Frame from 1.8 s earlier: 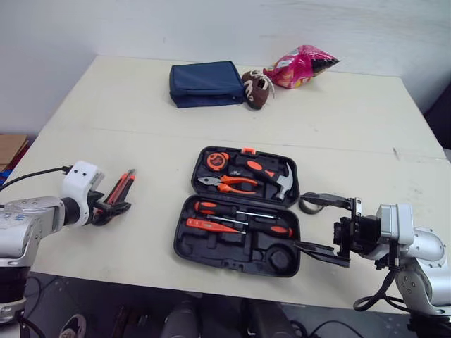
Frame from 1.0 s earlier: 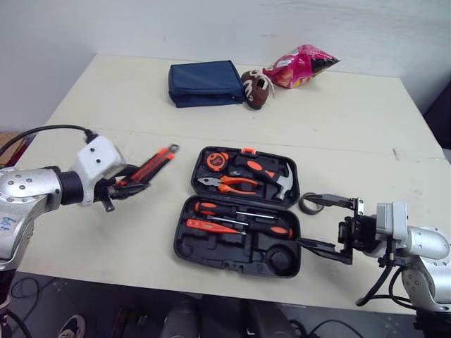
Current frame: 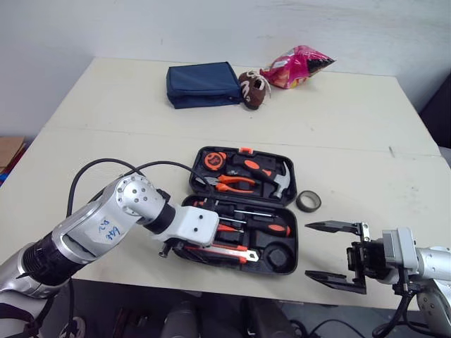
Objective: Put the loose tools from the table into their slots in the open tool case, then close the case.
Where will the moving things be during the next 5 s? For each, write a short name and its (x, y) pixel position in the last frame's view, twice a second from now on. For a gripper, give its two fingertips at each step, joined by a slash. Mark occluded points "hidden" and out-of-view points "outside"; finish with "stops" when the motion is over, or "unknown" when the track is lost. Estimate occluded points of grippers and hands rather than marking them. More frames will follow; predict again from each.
left gripper: (209, 245)/(209, 262) (211, 242)/(210, 259) (214, 240)/(211, 255) (217, 231)/(211, 253) (227, 235)/(221, 249) (231, 243)/(227, 247) (223, 233)/(220, 237) (213, 216)/(211, 222) (208, 200)/(208, 217) (203, 184)/(206, 212) (202, 174)/(206, 213)
right gripper: (304, 225)/(304, 273) (305, 225)/(305, 271) (307, 224)/(305, 270) (309, 225)/(307, 270) (310, 223)/(307, 268) (309, 220)/(305, 264) (322, 212)/(314, 254) (338, 202)/(327, 241) (332, 200)/(324, 238) (327, 198)/(322, 234) (318, 199)/(316, 232)

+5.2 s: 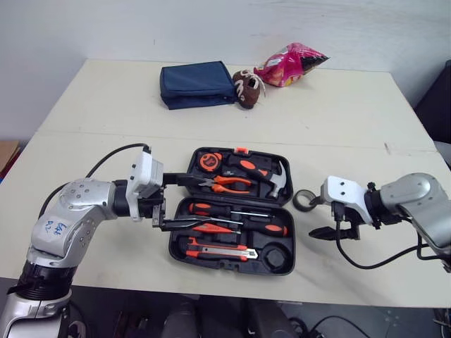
orange and black utility knife: (221, 252) (221, 252) (221, 252) (221, 252) (224, 251) (228, 251) (228, 251) (226, 251) (227, 251) (228, 249) (227, 243)
black tape roll: (306, 201) (309, 203) (314, 204) (287, 239) (279, 253) (282, 252) (282, 253) (279, 252) (281, 254) (283, 254) (282, 249)
black tool case: (235, 213) (235, 213) (235, 213) (235, 213) (237, 212) (240, 211) (240, 211) (237, 212) (239, 212) (241, 210) (240, 205)
left gripper: (209, 180)/(210, 221) (212, 186)/(212, 225) (218, 189)/(218, 236) (218, 197)/(215, 244) (217, 201)/(214, 247) (215, 201)/(213, 247) (209, 201)/(209, 246) (203, 203)/(203, 247) (181, 200)/(181, 223) (170, 192)/(170, 195) (191, 188)/(191, 191)
right gripper: (309, 203)/(308, 234) (307, 206)/(305, 217) (316, 211)/(316, 218) (288, 246)/(287, 255) (281, 259)/(279, 269) (282, 258)/(281, 266) (274, 256)/(274, 263) (269, 259)/(269, 264) (289, 235)/(289, 239) (304, 207)/(304, 210) (290, 202)/(290, 206)

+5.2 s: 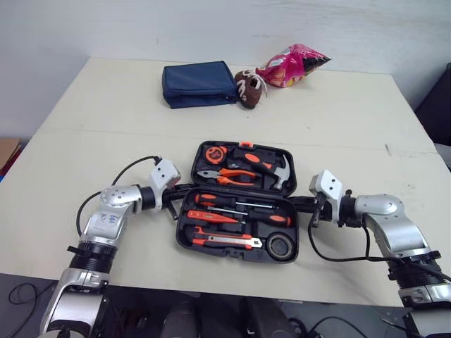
orange and black utility knife: (226, 240) (226, 239) (225, 238) (224, 238) (224, 235) (226, 226) (230, 218) hidden hidden hidden hidden
black tape roll: (281, 246) (280, 244) (279, 243) (278, 242) (277, 240) (278, 231) (281, 219) hidden hidden hidden hidden
black tool case: (240, 203) (239, 201) (238, 200) (237, 199) (237, 197) (240, 184) (244, 175) (240, 198) (242, 210) (247, 209) (241, 195)
left gripper: (199, 186)/(199, 189) (167, 175)/(174, 185) (173, 157)/(185, 168) (198, 164)/(200, 168) (200, 163)/(202, 167) (195, 154)/(198, 158) (187, 151)/(192, 156) (150, 167)/(163, 184) (159, 167)/(169, 183) (204, 161)/(205, 163) (201, 187)/(201, 191)
right gripper: (284, 200)/(284, 204) (314, 190)/(309, 204) (301, 169)/(299, 172) (285, 172)/(285, 175) (283, 173)/(283, 177) (287, 165)/(286, 169) (297, 157)/(293, 162) (313, 183)/(304, 199) (305, 224)/(298, 238) (279, 254)/(279, 257) (272, 206)/(271, 209)

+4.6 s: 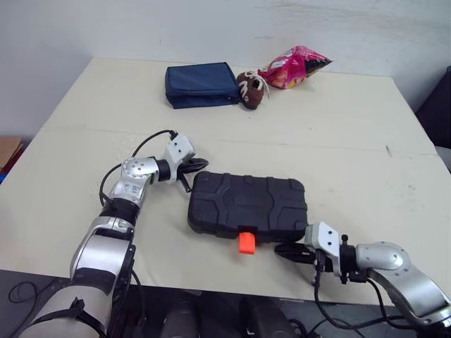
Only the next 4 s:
black tool case: (247, 208) (239, 192) (242, 192) (241, 193) (240, 193) (238, 193) (233, 192) (229, 191) (228, 192)
left gripper: (208, 161)/(209, 164) (199, 194)/(199, 197) (192, 172)/(192, 175) (228, 177)/(228, 180) (256, 181)/(256, 184) (255, 182)/(255, 185) (255, 184)/(255, 187) (254, 185)/(254, 188) (253, 187)/(253, 190)
right gripper: (275, 248)/(275, 251) (271, 195)/(271, 199) (302, 194)/(302, 196) (282, 196)/(281, 199) (268, 202)/(267, 205) (277, 218)/(277, 221) (262, 209)/(262, 211) (261, 200)/(260, 203) (253, 188)/(252, 191)

